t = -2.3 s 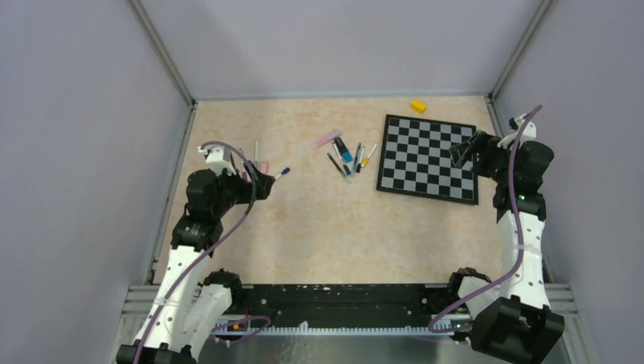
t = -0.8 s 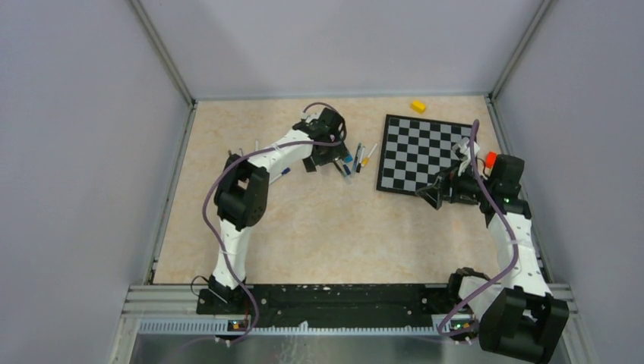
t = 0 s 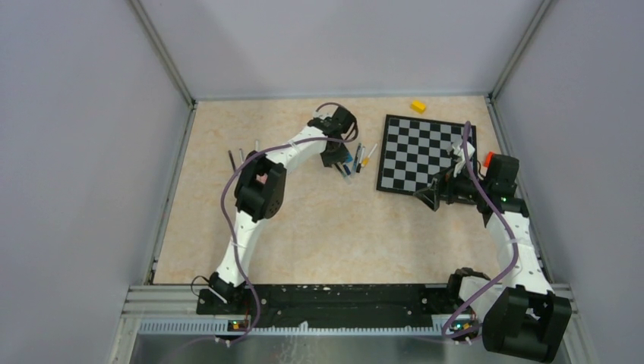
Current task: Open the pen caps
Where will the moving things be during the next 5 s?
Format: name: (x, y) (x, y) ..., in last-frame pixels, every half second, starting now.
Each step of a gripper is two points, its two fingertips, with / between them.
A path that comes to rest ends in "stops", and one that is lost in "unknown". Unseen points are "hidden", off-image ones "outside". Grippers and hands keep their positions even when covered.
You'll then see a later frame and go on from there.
dark green pen: (337, 166) (329, 171) (320, 177) (313, 181) (312, 183) (323, 192) (356, 207) (374, 213) (376, 214) (379, 214) (381, 212)
clear pen cap: (348, 179) (335, 185) (322, 191) (312, 196) (310, 198) (317, 211) (348, 227) (365, 230) (368, 230) (372, 229) (374, 228)
robot's left gripper: (332, 166)/(340, 163) (332, 168)/(337, 166) (318, 177)/(318, 177) (310, 181)/(313, 182) (313, 184)/(313, 184) (322, 192)/(322, 192) (357, 208)/(357, 208) (374, 216)/(374, 216) (380, 217)/(380, 217) (380, 215)/(380, 215) (378, 212)/(382, 216)
robot's right gripper: (414, 193)/(432, 176) (414, 193)/(432, 176) (413, 193)/(431, 176) (413, 193)/(431, 176) (413, 193)/(431, 176) (406, 212)/(415, 187) (398, 224)/(398, 193) (387, 211)/(386, 192) (383, 206)/(382, 194) (379, 206)/(378, 202) (378, 203)/(378, 203)

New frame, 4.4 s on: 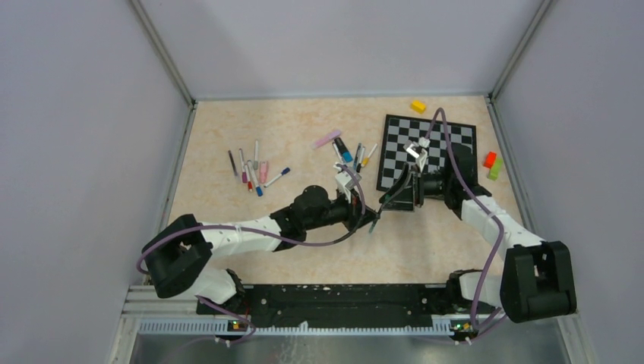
dark green pen: (378, 214) (381, 212) (383, 211) (385, 209) (385, 210) (385, 211) (385, 214) (387, 225) (391, 232) (402, 231) (401, 219)
robot's left gripper: (380, 215)/(380, 215) (381, 214)/(382, 215) (357, 208)/(370, 226) (375, 216)/(384, 227) (379, 220)/(385, 226) (382, 226)/(382, 226) (373, 233)/(373, 233) (374, 244)/(374, 244) (380, 247)/(380, 247) (368, 259)/(368, 259) (342, 249)/(342, 249)
robot's right gripper: (380, 206)/(378, 201) (378, 203)/(378, 202) (385, 201)/(384, 200) (387, 191)/(387, 191) (387, 189)/(387, 189) (387, 190)/(387, 190) (395, 216)/(395, 189) (397, 231)/(388, 210) (391, 235)/(387, 229) (401, 223)/(400, 222) (398, 226)/(398, 225)

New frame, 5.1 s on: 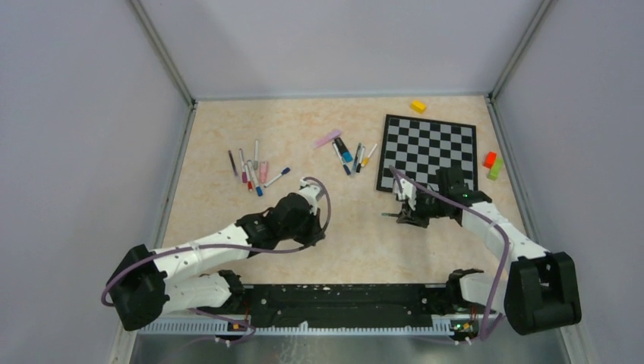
robot's left gripper: (323, 235)/(323, 235) (288, 233)/(288, 233) (284, 231)/(286, 231) (283, 227)/(289, 226) (281, 230)/(291, 228) (279, 224)/(302, 223) (300, 204)/(324, 206) (311, 148)/(333, 157) (308, 135)/(324, 146) (317, 133)/(327, 143) (321, 139)/(324, 142)
robot's right gripper: (397, 219)/(398, 218) (397, 222)/(398, 221) (397, 222)/(399, 218) (398, 219)/(400, 215) (397, 220)/(402, 213) (395, 218)/(401, 210) (398, 209)/(405, 200) stops

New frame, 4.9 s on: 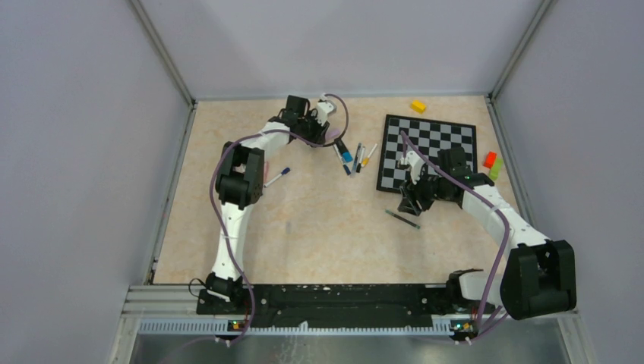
lilac highlighter: (326, 140) (324, 137) (324, 155) (332, 173) (356, 187) (370, 188) (374, 189) (371, 188) (374, 199) (379, 217) (380, 227)
lilac highlighter cap: (336, 134) (331, 131) (330, 143) (336, 157) (355, 171) (368, 176) (371, 178) (363, 177) (363, 190) (364, 211) (366, 222)
robot's left gripper: (320, 138)/(324, 142) (319, 139)/(322, 142) (316, 126)/(320, 128) (336, 181)/(339, 181) (357, 191)/(361, 189) (370, 193)/(374, 191) (373, 194)/(377, 192) (370, 194)/(376, 191) (342, 197)/(366, 196) (331, 199)/(347, 221) (350, 218)/(362, 237)
robot's right gripper: (399, 208)/(406, 199) (399, 210)/(405, 200) (396, 209)/(400, 197) (387, 207)/(389, 190) (379, 210)/(383, 198) (372, 210)/(378, 201) (370, 206)/(375, 200) (373, 202)/(374, 202) (378, 205)/(378, 204) (385, 223)/(385, 221) (387, 231)/(387, 229)

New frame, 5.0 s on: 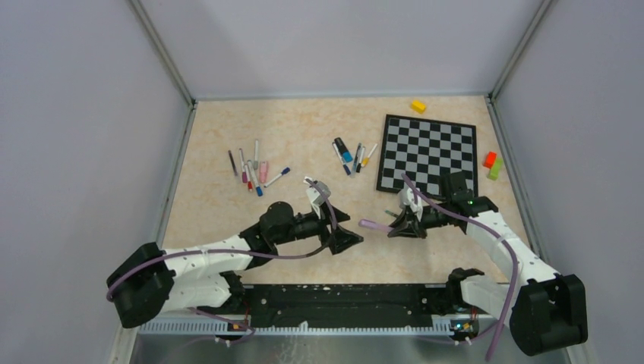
lilac highlighter: (380, 227) (380, 229) (379, 231) (379, 230) (379, 231) (379, 232) (379, 229) (383, 228) (405, 210) (414, 206) (416, 209)
lilac highlighter cap: (366, 223) (366, 226) (365, 228) (365, 226) (366, 226) (367, 227) (368, 224) (344, 200) (322, 211) hidden hidden
robot's left gripper: (351, 218)/(363, 237) (362, 219)/(368, 241) (370, 223)/(372, 237) (372, 226)/(374, 235) (372, 229)/(373, 233) (374, 230)/(374, 234) (377, 229)/(378, 233) (350, 201)/(352, 205) (326, 217)/(329, 219) (306, 222)/(310, 223) (301, 224)/(305, 225)
robot's right gripper: (387, 232)/(387, 230) (387, 235)/(387, 233) (387, 237)/(387, 235) (386, 235)/(386, 233) (386, 237)/(386, 234) (384, 242)/(382, 224) (379, 237)/(379, 235) (379, 233)/(379, 231) (400, 213)/(401, 211) (412, 214)/(413, 212) (412, 215)/(413, 214)

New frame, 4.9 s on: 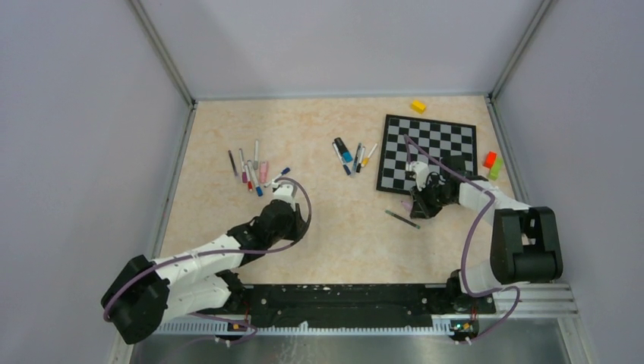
robot's left gripper: (302, 224)/(305, 225) (300, 228)/(304, 228) (300, 229)/(304, 229) (296, 228)/(305, 229) (292, 214)/(310, 215) (298, 200)/(322, 204) (316, 187)/(340, 186) (338, 159)/(352, 156) (338, 160)/(346, 158) (339, 165)/(347, 164) (340, 167)/(343, 167)
robot's right gripper: (412, 215)/(413, 213) (412, 215)/(414, 213) (411, 216)/(415, 213) (411, 217)/(415, 213) (412, 213)/(416, 209) (414, 211)/(419, 207) (414, 204)/(420, 199) stops

